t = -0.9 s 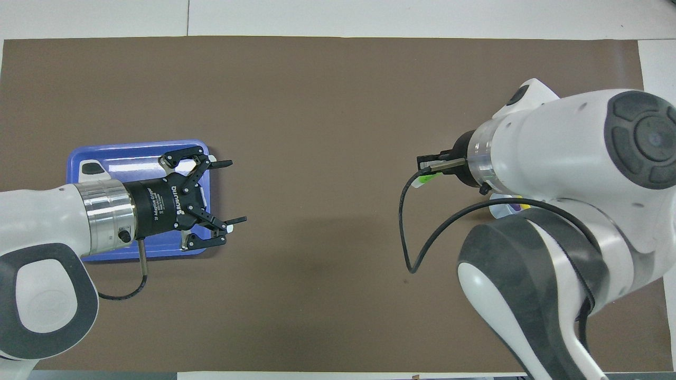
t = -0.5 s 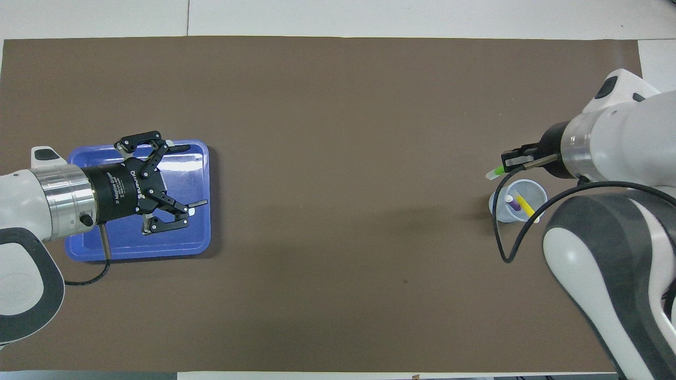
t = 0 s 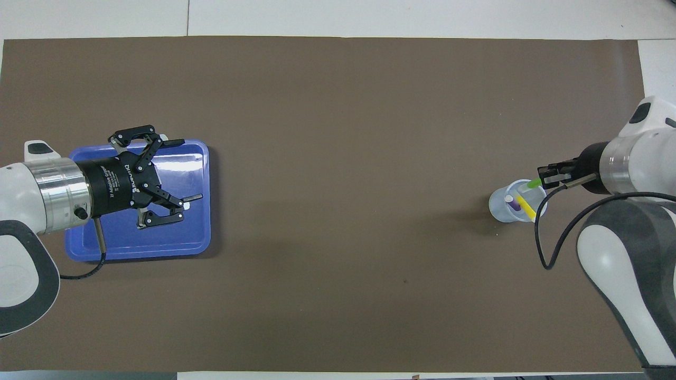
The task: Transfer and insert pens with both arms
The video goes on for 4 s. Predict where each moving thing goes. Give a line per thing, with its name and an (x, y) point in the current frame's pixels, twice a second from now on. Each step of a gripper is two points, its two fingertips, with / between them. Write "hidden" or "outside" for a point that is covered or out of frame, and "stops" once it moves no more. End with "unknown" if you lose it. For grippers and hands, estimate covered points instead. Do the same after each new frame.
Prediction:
green pen: (533, 184) (531, 191) (523, 189) (518, 187) (523, 193) stops
robot's left gripper: (181, 142)/(198, 192) (168, 131)/(175, 184) (122, 124)/(101, 175) (94, 168)/(38, 188) (90, 180)/(34, 182) (99, 160)/(42, 161) (99, 165)/(42, 166) (95, 183)/(35, 184) (89, 183)/(29, 184)
robot's right gripper: (550, 168)/(541, 170) (549, 180)/(541, 183) (537, 176)/(529, 178) (529, 178)/(520, 179) (565, 162)/(530, 165) (626, 150)/(578, 154) (675, 146)/(618, 148) (661, 154)/(601, 153) (663, 164)/(603, 162)

